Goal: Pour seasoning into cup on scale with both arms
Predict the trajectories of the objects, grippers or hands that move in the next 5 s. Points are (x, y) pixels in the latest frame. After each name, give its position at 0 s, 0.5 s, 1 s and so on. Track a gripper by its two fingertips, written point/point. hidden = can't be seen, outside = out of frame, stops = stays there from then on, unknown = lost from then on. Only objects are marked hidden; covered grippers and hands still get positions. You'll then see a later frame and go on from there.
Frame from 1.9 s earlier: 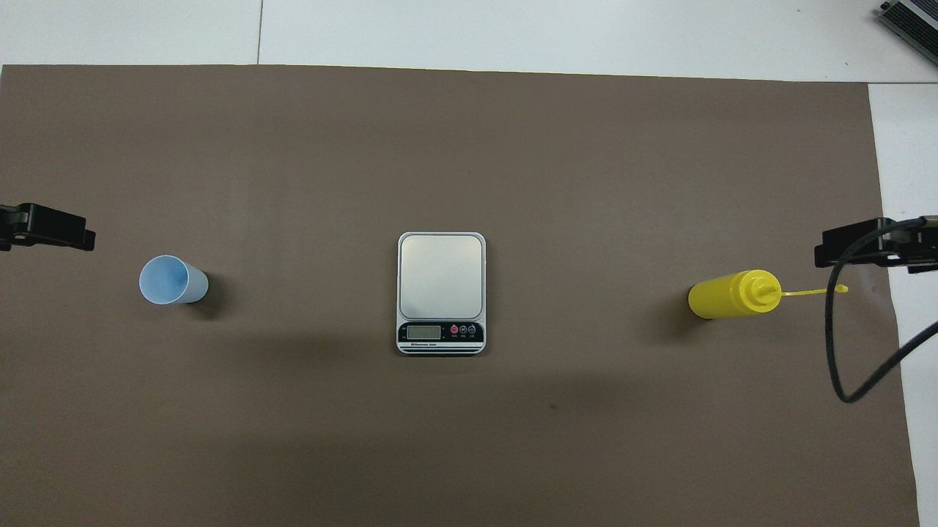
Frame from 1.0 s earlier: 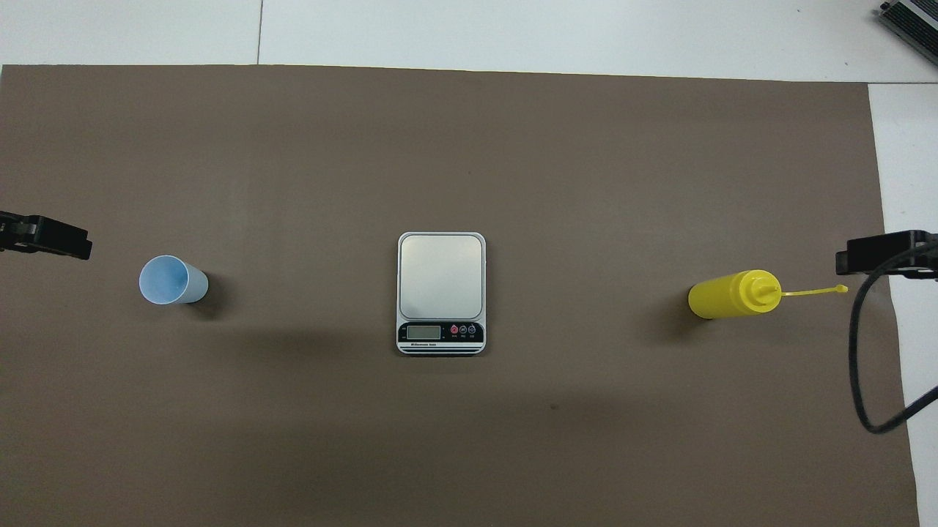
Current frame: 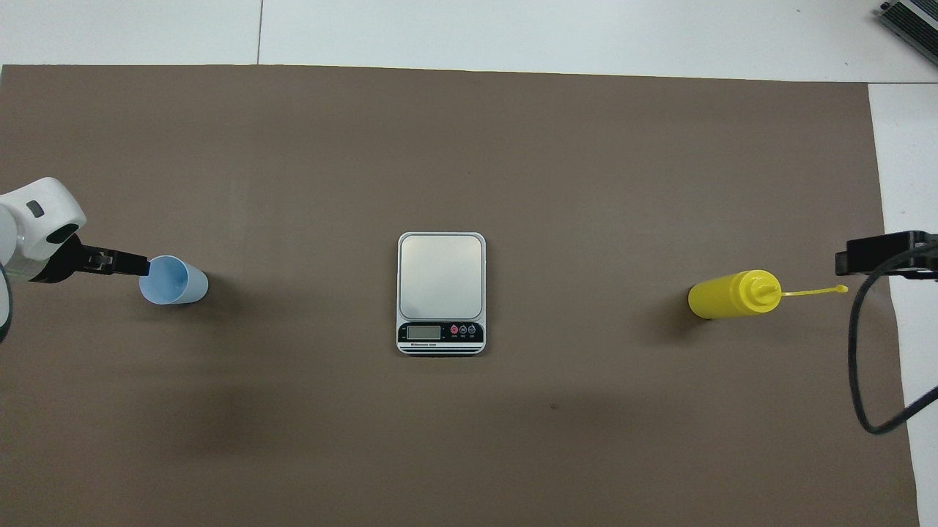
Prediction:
blue plastic cup: (173, 281) (173, 281) (173, 287) (176, 291) (181, 291) (225, 270) (293, 265) (361, 267) (408, 267) (432, 265) (435, 264)
robot's left gripper: (139, 265)/(82, 260) (157, 290)/(103, 286) (164, 300)/(111, 297) (157, 295)/(136, 295) (155, 290)/(152, 290) (201, 271)/(199, 271) (271, 267)/(269, 268) (347, 280)/(345, 282) (392, 278)/(390, 279) (416, 276)/(415, 278) (422, 270)/(408, 280)
robot's right gripper: outside/(845, 263) outside/(845, 264) outside/(845, 264) outside/(845, 264) outside/(845, 264) outside/(845, 264) outside/(846, 264) outside/(846, 264) outside/(846, 264) outside/(846, 264) (937, 288)/(844, 282)

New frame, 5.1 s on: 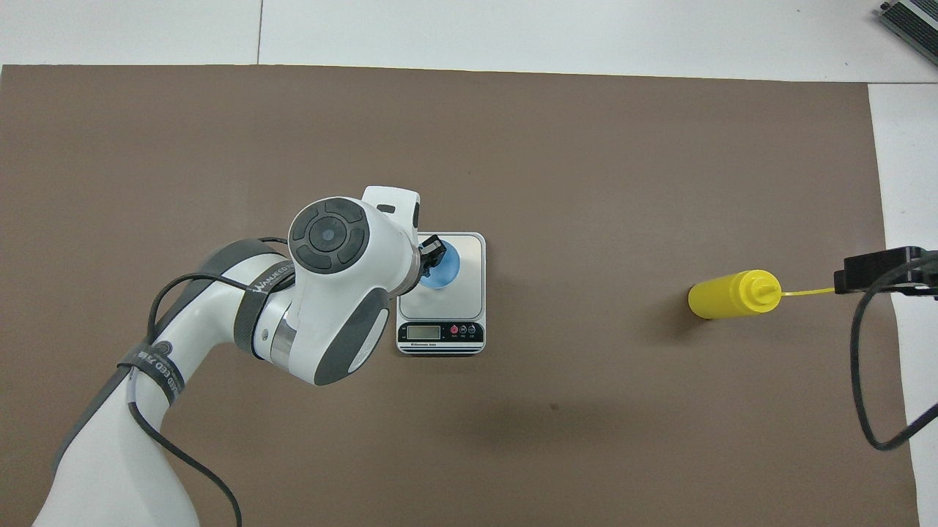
yellow squeeze bottle: (734, 296) (734, 296) (734, 296) (734, 296) (734, 296) (734, 296) (734, 296) (728, 294) (728, 290) (728, 286) (720, 265)
robot's left gripper: (423, 268)/(405, 282) (417, 246)/(382, 272) (359, 240)/(315, 260) (207, 229)/(155, 238) (97, 249)/(34, 257) (125, 253)/(45, 262) (125, 255)/(44, 263) (146, 248)/(67, 255) (154, 245)/(77, 252) stops
robot's right gripper: (937, 288)/(844, 282) (937, 291)/(848, 290) (930, 301)/(868, 325) (913, 311)/(872, 344) (866, 309)/(834, 348) (809, 291)/(786, 335) (766, 285)/(747, 329) (728, 279)/(711, 321) (727, 269)/(709, 312) (720, 263)/(704, 305) (710, 251)/(701, 274)

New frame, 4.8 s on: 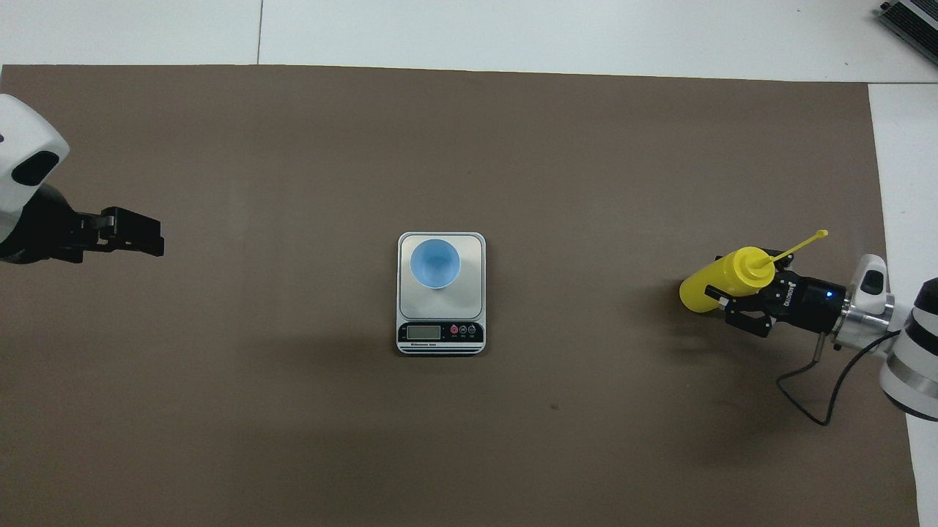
yellow squeeze bottle: (727, 278) (705, 240) (646, 215) (567, 214) (539, 224) (548, 217) (548, 202) (534, 204) (520, 213) (514, 217) (513, 218)
robot's right gripper: (713, 259)/(702, 286) (700, 228)/(691, 251) (636, 199)/(626, 225) (559, 203)/(549, 231) (538, 211)/(531, 237) (541, 194)/(539, 221) (536, 180)/(539, 205) (520, 181)/(531, 203) (496, 199)/(512, 216) stops

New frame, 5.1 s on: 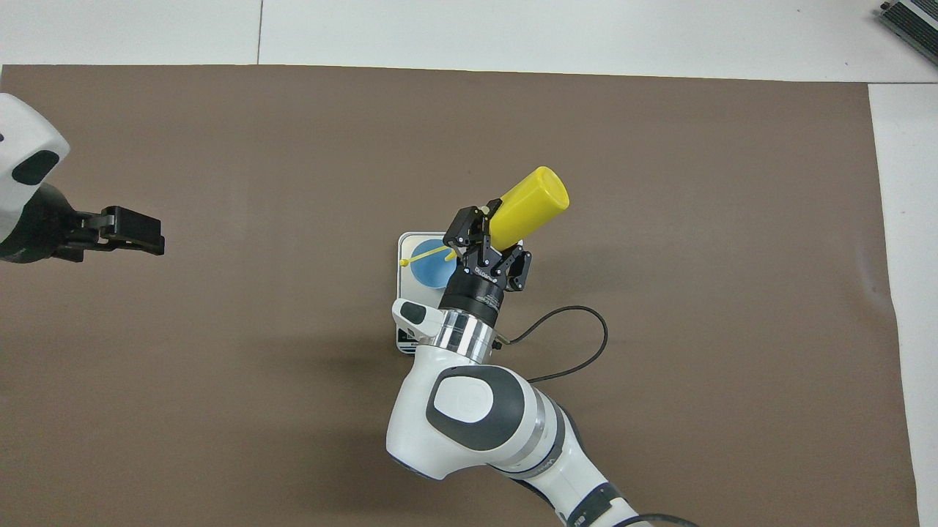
yellow squeeze bottle: (513, 218) (541, 199) (582, 206) (631, 209) (656, 204) (668, 199) (700, 192) (737, 209) (740, 241) (729, 254) (727, 258)
robot's right gripper: (495, 196)/(513, 211) (531, 177)/(539, 198) (579, 181)/(573, 206) (629, 185)/(615, 209) (671, 188)/(652, 209) (678, 188)/(654, 205) (694, 181)/(671, 197) (735, 195)/(716, 213) (723, 227)/(709, 248) (713, 241)/(701, 262) (730, 229)/(702, 275)

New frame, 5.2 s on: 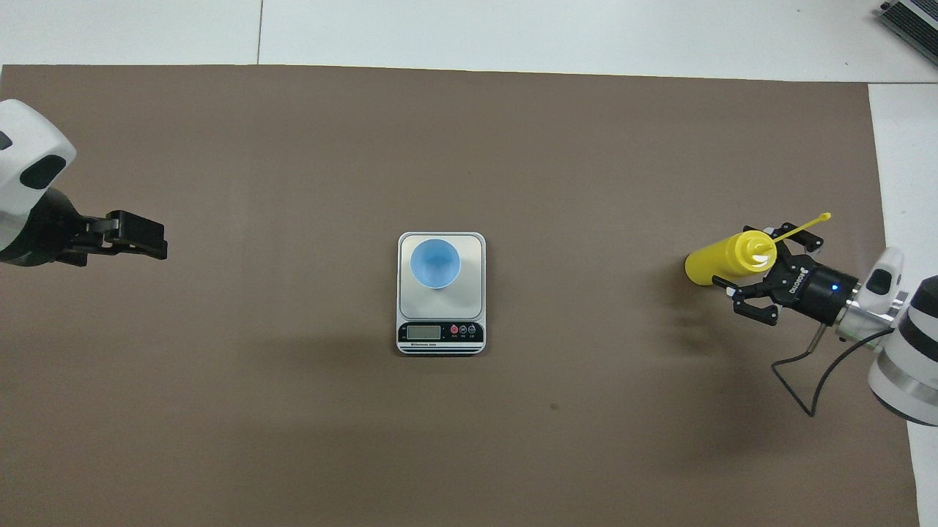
robot's left gripper: (158, 249)/(82, 256) (158, 249)/(82, 256) (158, 249)/(82, 256) (158, 249)/(82, 256) (149, 247)/(73, 256) (126, 244)/(50, 256) (124, 241)/(47, 253) (101, 228)/(20, 241) (99, 225)/(14, 235) (99, 229)/(13, 239) (100, 233)/(15, 243)
robot's right gripper: (742, 230)/(713, 275) (775, 248)/(747, 294) (816, 246)/(789, 296) (856, 239)/(826, 288) (896, 227)/(851, 269) (907, 209)/(844, 240) (922, 192)/(845, 218) (926, 189)/(847, 216) (928, 200)/(845, 213) (914, 236)/(828, 222) (903, 246)/(821, 229)

